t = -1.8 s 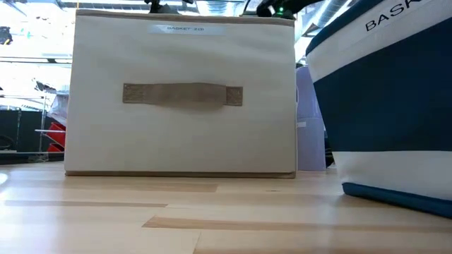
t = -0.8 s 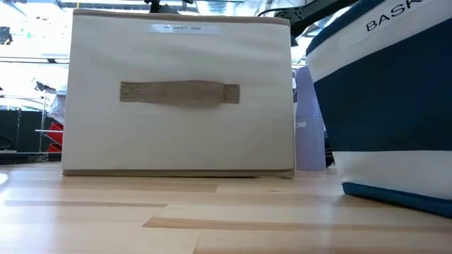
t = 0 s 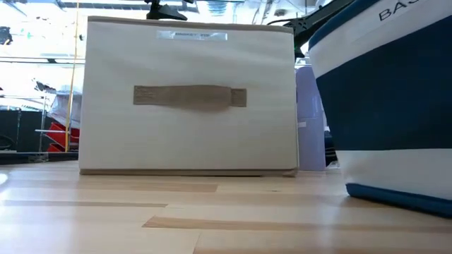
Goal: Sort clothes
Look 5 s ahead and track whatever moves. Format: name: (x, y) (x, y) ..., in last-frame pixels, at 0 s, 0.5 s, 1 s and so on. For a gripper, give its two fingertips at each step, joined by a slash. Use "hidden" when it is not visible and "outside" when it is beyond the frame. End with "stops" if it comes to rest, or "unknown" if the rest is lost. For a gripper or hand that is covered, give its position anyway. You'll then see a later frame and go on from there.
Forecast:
blue and white striped basket: (398, 103) (399, 103) (399, 103) (398, 104) (402, 103) (408, 102) stops
robot's right gripper: (263, 128)/(282, 131) (261, 111)/(280, 116) (266, 122)/(285, 126) (260, 138)/(280, 140) (265, 139)/(280, 140) (273, 140)/(273, 140) (268, 126)/(276, 127) (263, 135)/(283, 137) (262, 141)/(279, 143) (265, 141)/(268, 141) (265, 120)/(265, 120)

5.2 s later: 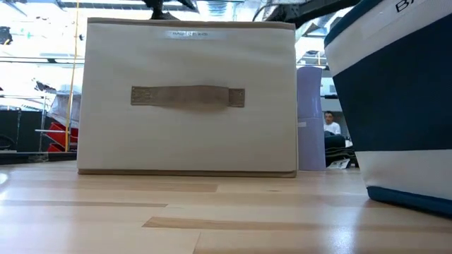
robot's left gripper: (188, 24)/(193, 8) (205, 38)/(210, 23) (199, 43)/(205, 29) (189, 33)/(195, 20) (181, 33)/(187, 20) (175, 34)/(182, 22) (175, 34)/(182, 22) (174, 33)/(180, 20) (173, 37)/(176, 25) (171, 43)/(173, 29) (171, 39)/(172, 24)
robot's right gripper: (256, 106)/(259, 106) (240, 96)/(249, 99) (230, 89)/(239, 93) (210, 71)/(219, 75) (245, 112)/(256, 112) (255, 124)/(267, 124) (253, 130)/(266, 130) (259, 131)/(278, 129) (252, 129)/(271, 129) (266, 127)/(284, 125) (267, 132)/(283, 132)

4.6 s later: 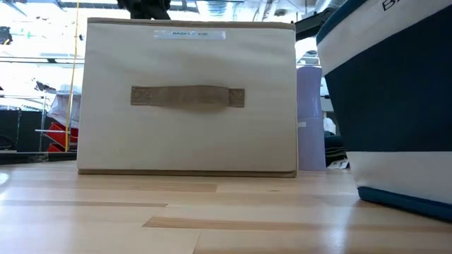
robot's left gripper: (170, 42)/(172, 28) (171, 39)/(172, 24) (170, 37)/(169, 22) (169, 38)/(169, 23) (172, 38)/(174, 23) (177, 37)/(180, 23) (179, 37)/(183, 23) stops
robot's right gripper: (268, 127)/(285, 126) (266, 133)/(283, 132) (267, 130)/(287, 124) (273, 92)/(291, 86) (290, 56)/(300, 49) (319, 39)/(327, 36) (341, 73)/(334, 71) (331, 109)/(324, 105) (317, 124)/(311, 119) (316, 132)/(309, 127) (304, 130)/(299, 126)

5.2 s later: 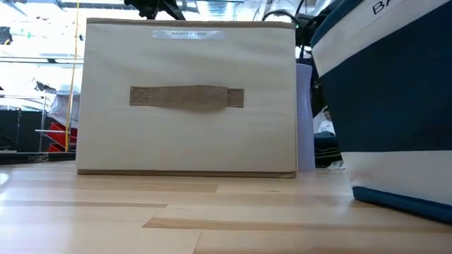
dark green garment: (321, 151) (321, 151) (321, 151) (321, 151) (321, 151) (321, 151) (321, 151) (317, 142) (312, 133) (307, 123) (298, 107)
robot's left gripper: (179, 38)/(186, 24) (179, 38)/(186, 24) (179, 38)/(186, 24) (179, 38)/(185, 24) (179, 38)/(185, 24) (179, 38)/(186, 24) (179, 38)/(186, 24) (180, 38)/(186, 24) (182, 35)/(188, 21) (183, 36)/(190, 24) (197, 18)/(203, 4)
robot's right gripper: (301, 122)/(296, 119) (309, 131)/(305, 126) (309, 145)/(305, 139) (307, 139)/(305, 134) (319, 145)/(317, 140) (318, 145)/(316, 140) (319, 144)/(318, 141) (316, 136)/(316, 136) (301, 93)/(301, 93) (283, 58)/(283, 58) (279, 25)/(279, 25)

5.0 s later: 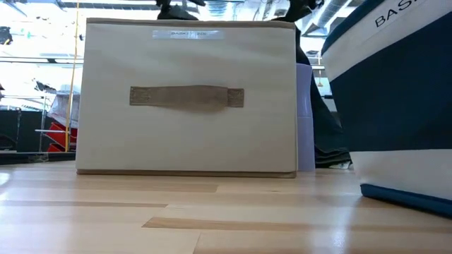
dark green garment: (298, 107) (286, 96) (285, 95) (285, 95) (285, 95) (285, 95) (285, 94) (286, 93) (286, 91) (289, 87) (295, 81)
robot's left gripper: (197, 18)/(203, 4) (202, 8)/outside (207, 28)/(217, 15) (217, 17)/outside (227, 20)/(235, 3) (236, 25)/(246, 8) (240, 26)/(248, 14) (240, 25)/(246, 17) (243, 21)/(244, 20) (242, 9)/(243, 8) outside
robot's right gripper: (279, 25)/(279, 25) (276, 10)/(276, 10) (275, 10)/(275, 10) (276, 13)/(276, 13) (278, 11)/(278, 11) (278, 11)/(278, 11) (277, 11)/(277, 11) (276, 7)/(276, 7) (273, 4)/(273, 4) outside outside

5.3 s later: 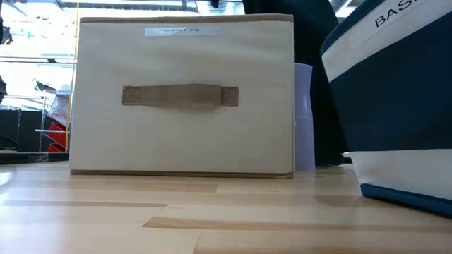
dark green garment: (299, 78) (301, 74) (305, 52) (313, 30) (319, 17) hidden hidden hidden hidden (338, 8) (346, 12)

